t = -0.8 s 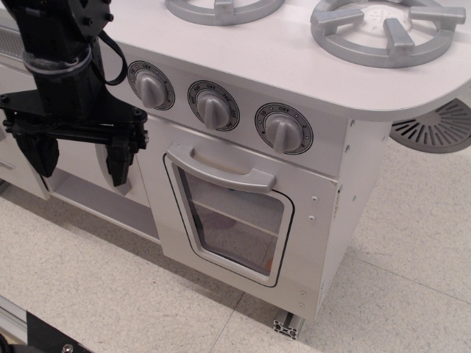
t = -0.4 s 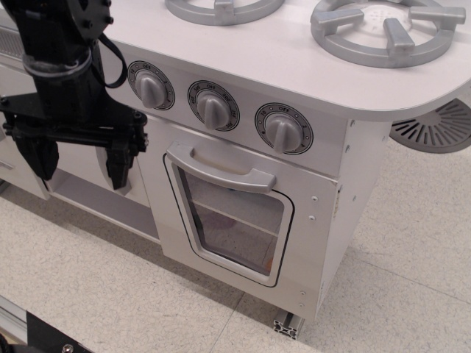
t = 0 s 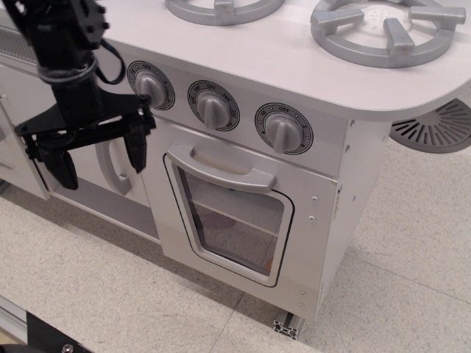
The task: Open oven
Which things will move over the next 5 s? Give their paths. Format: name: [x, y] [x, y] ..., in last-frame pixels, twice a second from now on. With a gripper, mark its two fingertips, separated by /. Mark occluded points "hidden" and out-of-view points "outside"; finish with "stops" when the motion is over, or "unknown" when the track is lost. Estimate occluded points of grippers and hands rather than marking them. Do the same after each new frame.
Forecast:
white oven door with window and gray handle: [234, 216] [234, 216] [234, 216] [234, 216] [231, 221] [225, 230] [222, 235] [219, 240] [219, 244] [218, 266] [232, 295]
black two-finger gripper: [74, 189]/[139, 172] [109, 181]/[154, 146] [136, 189]/[175, 149] [162, 200]/[197, 159] [172, 213]/[206, 171] [145, 201]/[186, 167] [109, 170]/[159, 148] [85, 146]/[141, 136] [100, 168]/[157, 163] [114, 210]/[172, 202] [140, 267]/[201, 242]

